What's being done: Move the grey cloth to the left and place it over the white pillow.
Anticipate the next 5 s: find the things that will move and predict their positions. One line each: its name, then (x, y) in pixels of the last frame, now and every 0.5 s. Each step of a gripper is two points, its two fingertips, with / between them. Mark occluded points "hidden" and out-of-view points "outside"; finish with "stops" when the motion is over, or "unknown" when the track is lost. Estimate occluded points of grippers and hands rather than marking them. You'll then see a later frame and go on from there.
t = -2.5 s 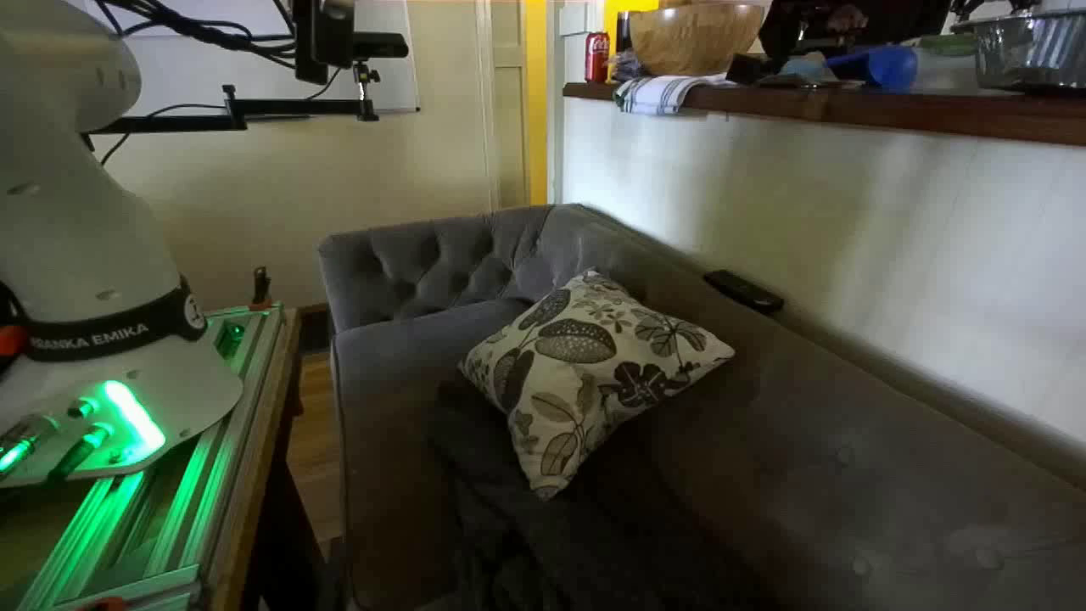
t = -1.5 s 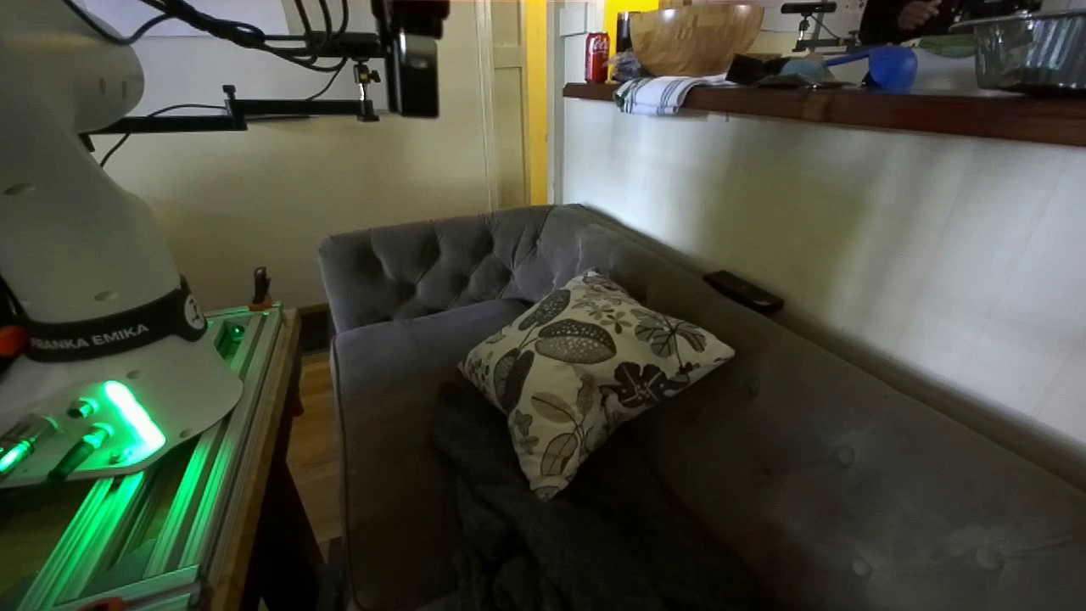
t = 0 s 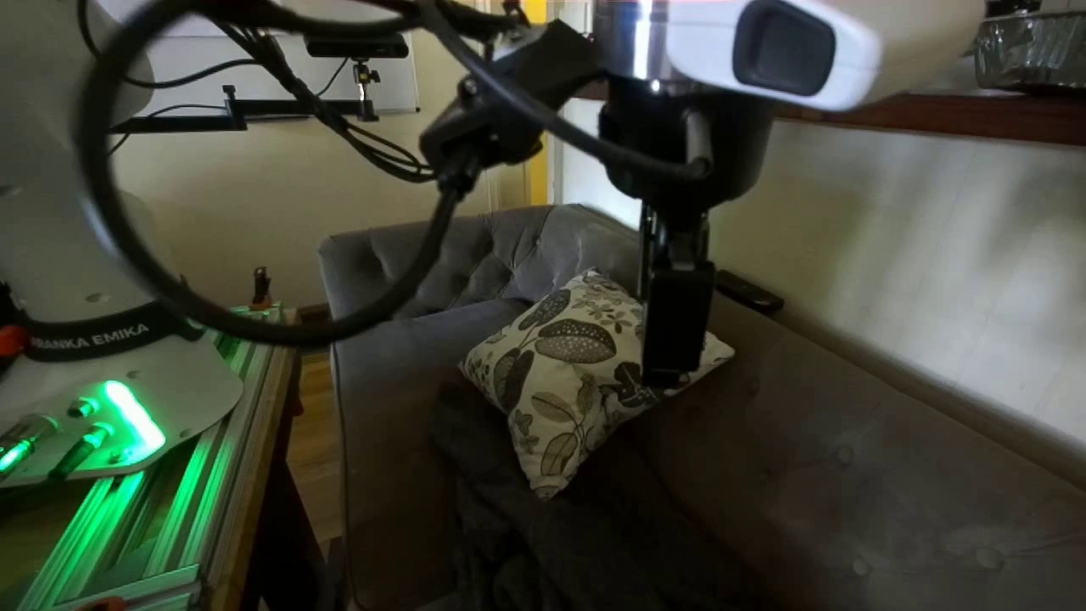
grey cloth: (574, 543) (574, 543) (574, 543) (574, 543) (574, 543) (574, 543) (574, 543) (574, 543) (574, 543) (582, 543) (596, 534)
gripper: (661, 381)/(660, 293) (756, 468)/(777, 373) (814, 562)/(843, 463) (811, 595)/(848, 497) outside outside outside outside outside (768, 602)/(769, 600) (665, 423)/(665, 421)

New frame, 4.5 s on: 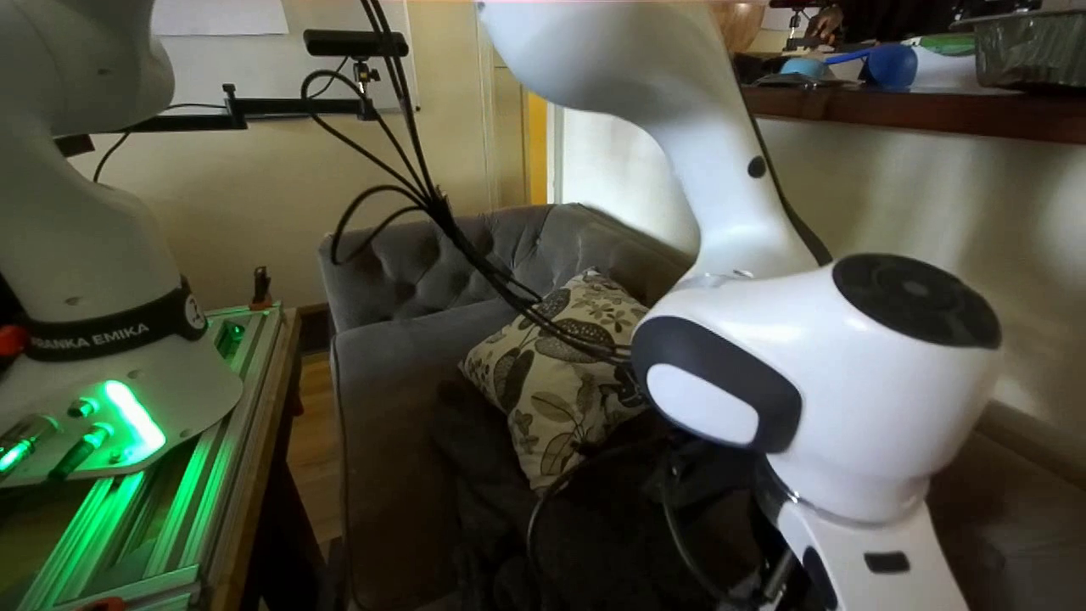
grey cloth: (580, 543) (597, 534) (590, 526) (589, 500) (587, 474) (585, 449) (577, 431) (569, 413) (561, 397) (553, 383) (551, 394)
white leaf-patterned pillow: (589, 372) (589, 372) (589, 372) (589, 371) (589, 371) (589, 370) (588, 362) (586, 355) (584, 346) (578, 332) (579, 335)
gripper: outside (672, 432)/(672, 430) (659, 422)/(660, 420) (667, 336)/(667, 335) (638, 219)/(637, 219) (620, 180)/(619, 180) (624, 127)/(622, 127) (584, 56)/(582, 57) (564, 32)/(563, 33) stops

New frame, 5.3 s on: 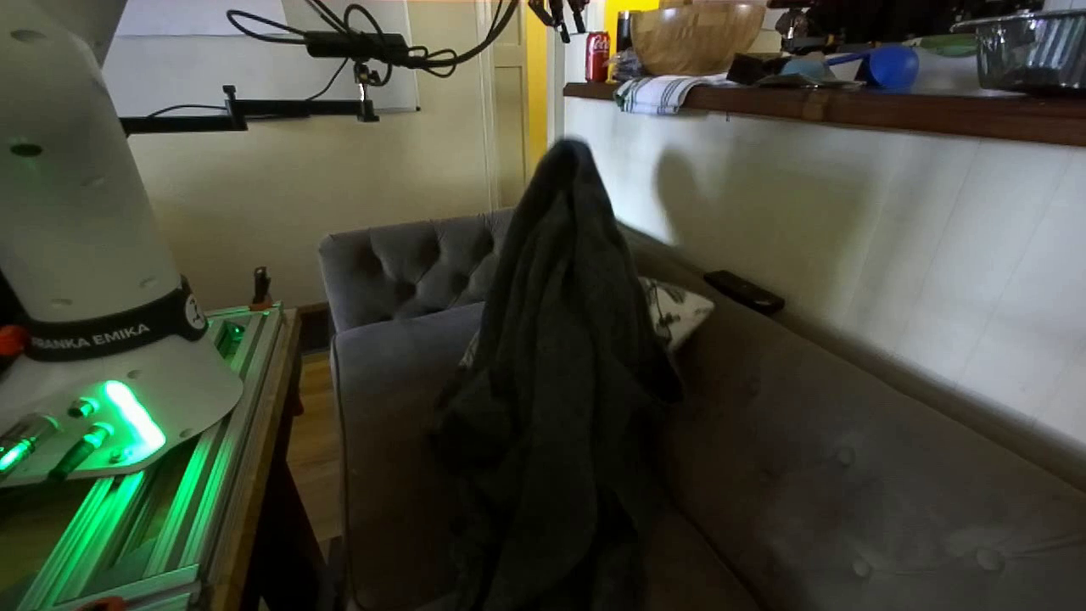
grey cloth: (553, 411) (574, 465) stops
white leaf-patterned pillow: (584, 345) (592, 377) stops
gripper: (583, 32)/(570, 41) (628, 23)/(592, 45) (668, 83)/(619, 103) (639, 212)/(593, 214) (617, 247)/(575, 243) (623, 268)/(584, 254) (590, 396)/(569, 351) (562, 440)/(551, 387) (593, 507)/(599, 439) outside/(584, 553) outside/(601, 578)

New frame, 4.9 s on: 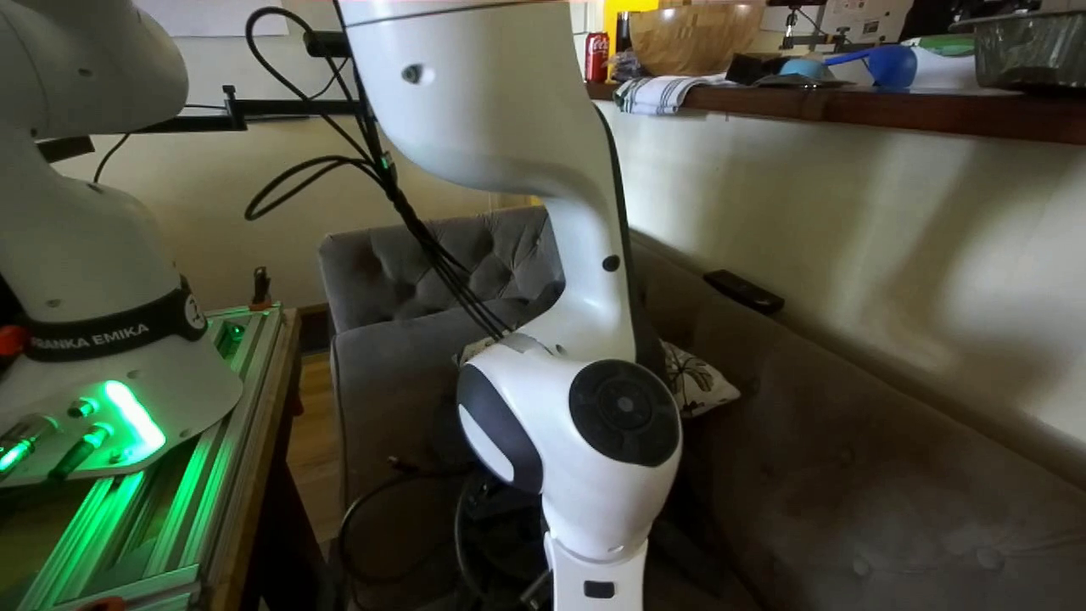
grey cloth: (574, 465) (574, 465) (574, 465) (574, 465) (574, 465) (574, 465) (574, 465) (573, 461) (571, 453) (569, 444) (566, 434)
gripper: outside/(597, 561) outside outside outside outside (632, 510)/(635, 506) (608, 444)/(610, 441) (625, 413)/(626, 410) (579, 332)/(579, 330) (530, 301)/(530, 300) (540, 284)/(540, 283)

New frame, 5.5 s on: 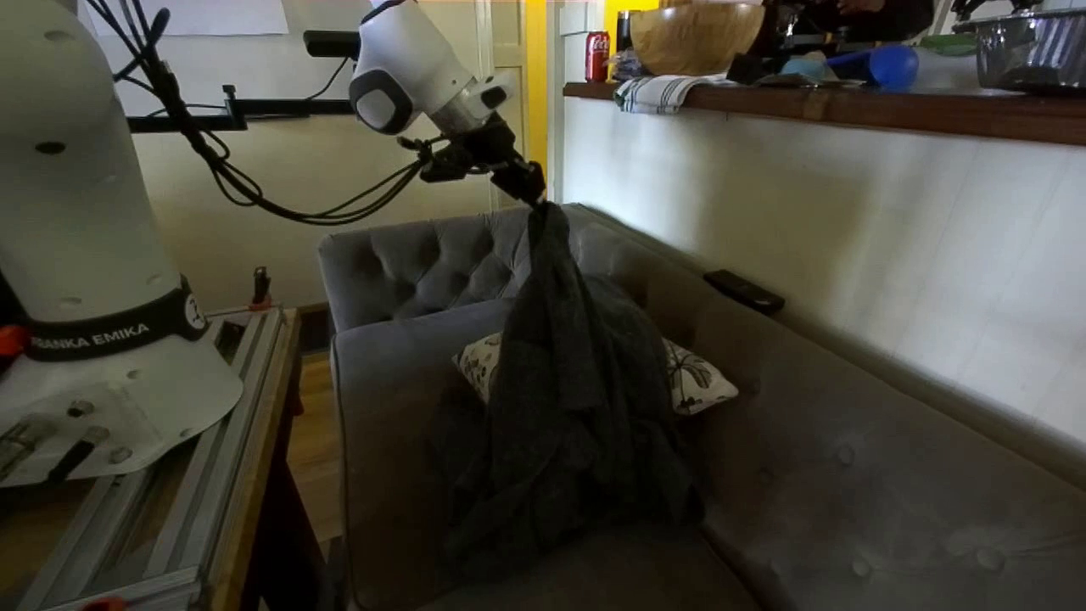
grey cloth: (563, 424) (568, 410) (568, 411) (562, 400) (555, 375) (551, 362) (549, 362) (547, 363) (550, 402) (551, 426) (551, 426)
gripper: (548, 213)/(547, 212) (549, 166)/(547, 166) (549, 171)/(547, 172) (542, 150)/(539, 151) (541, 104)/(539, 106) (540, 93)/(538, 94) (522, 92)/(521, 93) (499, 91)/(497, 93) (527, 43)/(520, 59) (562, 48)/(540, 71) (569, 78)/(538, 97)

